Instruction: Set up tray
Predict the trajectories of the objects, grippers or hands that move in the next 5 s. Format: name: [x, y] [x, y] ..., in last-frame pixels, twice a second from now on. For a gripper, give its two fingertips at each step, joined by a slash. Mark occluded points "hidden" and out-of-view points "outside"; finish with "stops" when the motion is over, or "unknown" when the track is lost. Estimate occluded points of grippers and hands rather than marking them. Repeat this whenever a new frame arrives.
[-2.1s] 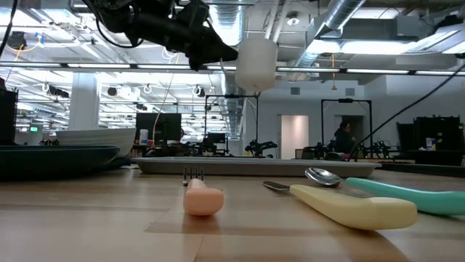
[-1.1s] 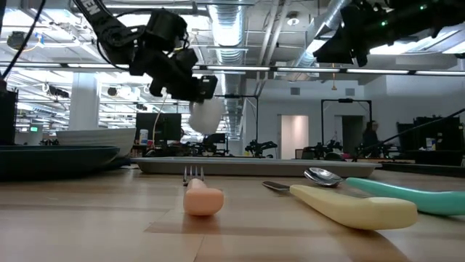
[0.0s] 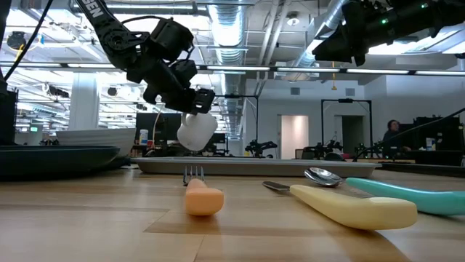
white mug: [197, 132] [199, 138] [200, 143] [199, 145] [199, 146] [199, 146] [197, 147] stops
robot's left gripper: [194, 111]/[196, 112] [198, 123]/[200, 123] [195, 124]/[198, 125] [193, 131]/[196, 132] [191, 134]/[194, 135] [191, 134]/[194, 136] [191, 134]/[194, 136] [187, 131]/[199, 138] [187, 123]/[201, 131] [201, 73]/[213, 76] [131, 92]/[117, 70]
robot's right gripper: [311, 54]/[314, 59] [311, 53]/[313, 58] [311, 52]/[313, 57] [311, 51]/[313, 56] [311, 51]/[313, 56] [311, 51]/[313, 56] [310, 51]/[313, 56] [310, 51]/[313, 56] [310, 51]/[313, 56] [312, 54]/[313, 59] [316, 63]/[316, 68]

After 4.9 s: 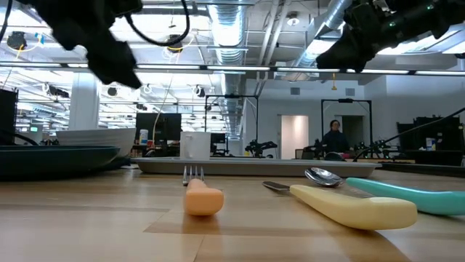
dark teal plate: [38, 162] [38, 162] [38, 162] [38, 162] [39, 163] [40, 163] [41, 163] [44, 162] [67, 144] [69, 156] [65, 170]
robot's left gripper: [139, 85]/[125, 63] [83, 129]/[77, 113] [43, 140]/[29, 127] [22, 145]/outside outside [17, 161]/outside [7, 161]/outside outside outside [66, 66]/[63, 65] [82, 73]/[80, 71]
robot's right gripper: [315, 63]/[316, 68] [317, 59]/[316, 64] [317, 52]/[316, 58] stops

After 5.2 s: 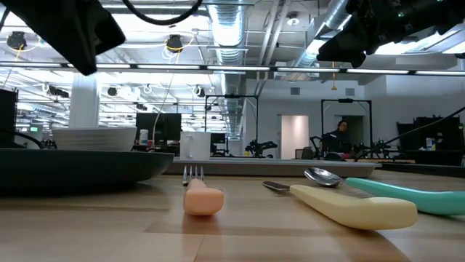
dark teal plate: [65, 171] [65, 171] [65, 171] [65, 170] [67, 169] [75, 166] [88, 149] [106, 116] [145, 80] [205, 90] [216, 122]
robot's left gripper: [91, 71]/[87, 67] [104, 95]/[73, 77] [66, 151]/outside [57, 161]/[1, 161] [29, 190]/outside [28, 169]/[5, 170] [2, 165]/outside [22, 75]/[22, 75] [94, 75]/[94, 75] [173, 89]/[173, 89] [196, 137]/[196, 137]
robot's right gripper: [317, 53]/[316, 59] [317, 52]/[316, 58] [317, 52]/[316, 59] [318, 53]/[317, 60] [318, 55]/[317, 61] [311, 73]/[310, 78] [306, 71]/[306, 76] [306, 71]/[306, 76] [306, 70]/[306, 75] [307, 64]/[307, 69] [315, 55]/[314, 60]

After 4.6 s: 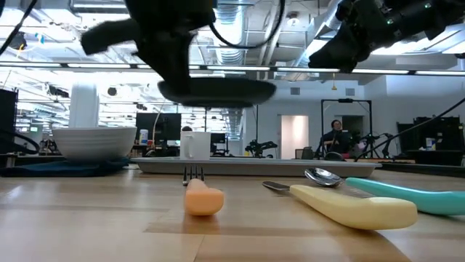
dark teal plate: [217, 92] [216, 130] [214, 153] [210, 155] [206, 158] stops
robot's left gripper: [183, 94]/[183, 94] [198, 141]/[198, 141] [188, 158]/[188, 158] [186, 161]/[185, 162] [187, 157]/[180, 162] [161, 133]/[150, 134] [118, 98]/[115, 95] [94, 118]/[90, 119] [95, 119]/[91, 121] [99, 121]/[95, 125] [88, 141]/[85, 147]
robot's right gripper: [309, 60]/[308, 65] [316, 56]/[314, 61] [316, 58]/[315, 63] [316, 58]/[315, 63] [316, 58]/[315, 63] [317, 59]/[315, 65] [319, 63]/[317, 68] [318, 61]/[316, 67] [318, 62]/[316, 67] [314, 74]/[313, 78] [312, 74]/[311, 78]

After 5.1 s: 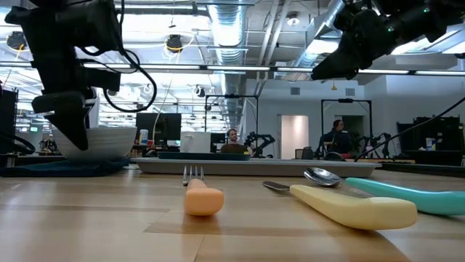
white ribbed bowl: [94, 145] [94, 145] [96, 141] [103, 134] [136, 111] [162, 102] [177, 114] [192, 127] [202, 134] stops
robot's left gripper: [88, 143]/[85, 148] [88, 144]/[85, 149] [86, 146]/[86, 147] [105, 128]/[105, 128] [141, 89]/[141, 89] [188, 97]/[188, 97] [203, 118]/[203, 118] [200, 123]/[200, 123] [203, 128]/[203, 128] stops

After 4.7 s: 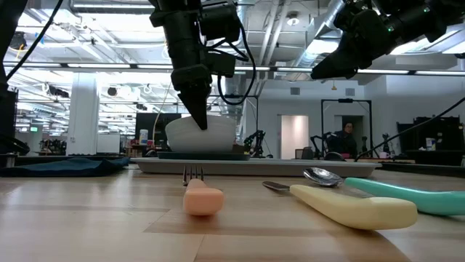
robot's left gripper: [203, 128]/[203, 128] [203, 128]/[203, 128] [203, 128]/[203, 128] [195, 110]/[196, 109] [192, 73]/[196, 71] [177, 86]/[181, 78] [103, 113]/[102, 109] [57, 128]/[48, 131] [49, 146]/[39, 152] [40, 172]/[30, 179] [49, 172]/[41, 179]
robot's right gripper: [312, 73]/[310, 77] [312, 73]/[310, 77] [312, 73]/[310, 77] [312, 73]/[310, 77] [316, 80]/[314, 84] [318, 70]/[315, 75] [318, 64]/[314, 70] stops

